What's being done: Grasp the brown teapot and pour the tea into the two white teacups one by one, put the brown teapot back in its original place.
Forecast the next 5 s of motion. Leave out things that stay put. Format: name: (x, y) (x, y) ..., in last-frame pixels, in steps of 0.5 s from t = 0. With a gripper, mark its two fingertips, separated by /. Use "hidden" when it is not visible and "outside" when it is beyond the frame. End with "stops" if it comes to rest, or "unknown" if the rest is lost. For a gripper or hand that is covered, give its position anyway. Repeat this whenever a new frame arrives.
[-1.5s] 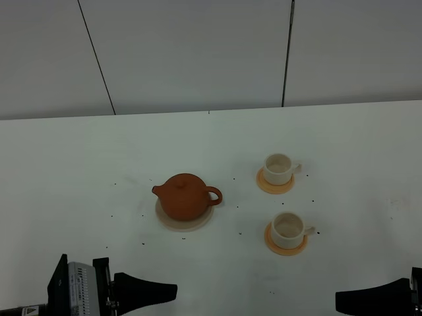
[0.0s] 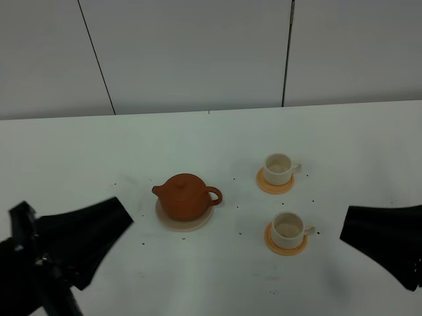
left gripper: (129, 217)/(119, 201) (102, 202)/(92, 189) (75, 187)/(65, 176) (47, 172)/(38, 163) (93, 112)/(89, 103) (147, 47)/(146, 38) (156, 45)/(155, 35) (172, 52)/(170, 43) (207, 68)/(203, 60) (220, 55)/(217, 48) (212, 58)/(208, 51)

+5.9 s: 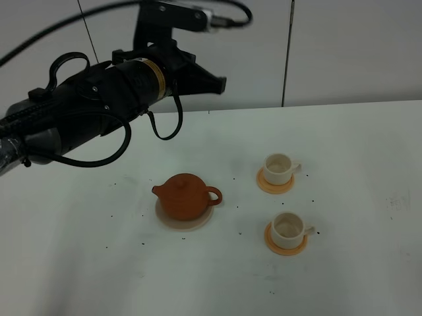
left gripper: (195, 63)/(193, 57) (183, 103)/(180, 97) (193, 123)/(192, 118) (205, 146)/(204, 141) (212, 153)/(212, 147) (223, 171)/(222, 162) (222, 176)/(221, 168) (221, 181)/(220, 173) (220, 186)/(220, 179) (220, 188)/(220, 181) (219, 191)/(220, 185)

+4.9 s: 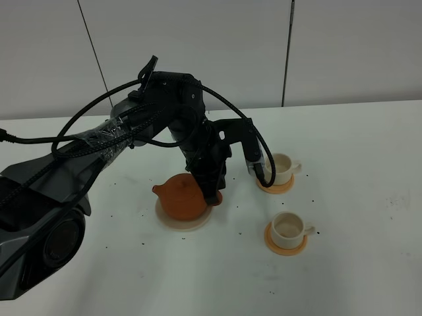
left gripper: (220, 189)/(220, 183) (217, 196)/(219, 190) (214, 202)/(218, 196) (213, 202)/(217, 197) (215, 199)/(219, 194) (220, 197)/(223, 192) (220, 197)/(223, 192) (218, 198)/(222, 192) (221, 201)/(224, 195) stops

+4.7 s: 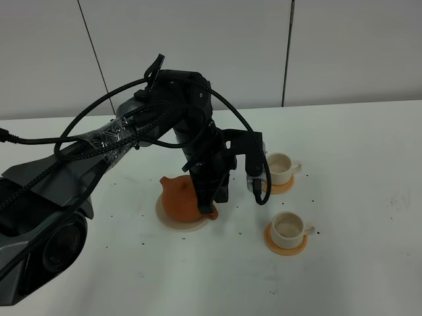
left gripper: (221, 202)/(224, 197) (220, 204)/(223, 198) (219, 205)/(222, 199) (219, 205)/(223, 199) (224, 197)/(227, 192) (221, 197)/(225, 191) (215, 210)/(219, 203) (222, 215)/(225, 208) (222, 216)/(225, 210) (217, 220)/(221, 214) (212, 227)/(216, 221)

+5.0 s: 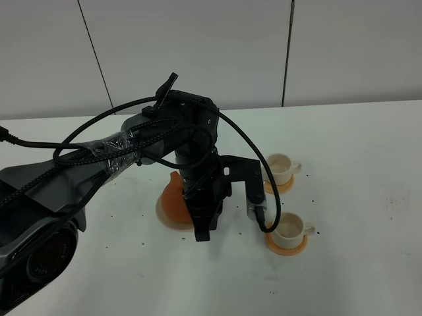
left gripper: (209, 230)/(214, 224) (243, 199)/(244, 192) (265, 175)/(264, 170) (272, 175)/(266, 173) (277, 185)/(269, 184) (290, 191)/(280, 190) (311, 200)/(302, 200) (331, 207)/(322, 207) (307, 176)/(297, 177) (298, 177)/(288, 182) (296, 204)/(287, 212)

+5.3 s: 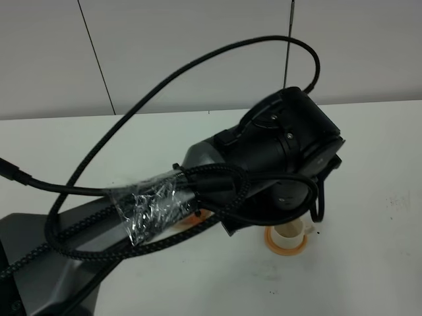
left gripper: (287, 209)/(277, 217) (230, 186)/(220, 190) (223, 190)/(210, 195) (216, 194)/(201, 201) (211, 197)/(196, 204) (208, 200)/(193, 207) (204, 203)/(189, 209) (204, 207)/(189, 212) (205, 214)/(190, 218) (205, 219)/(190, 223) (205, 221)/(189, 225)

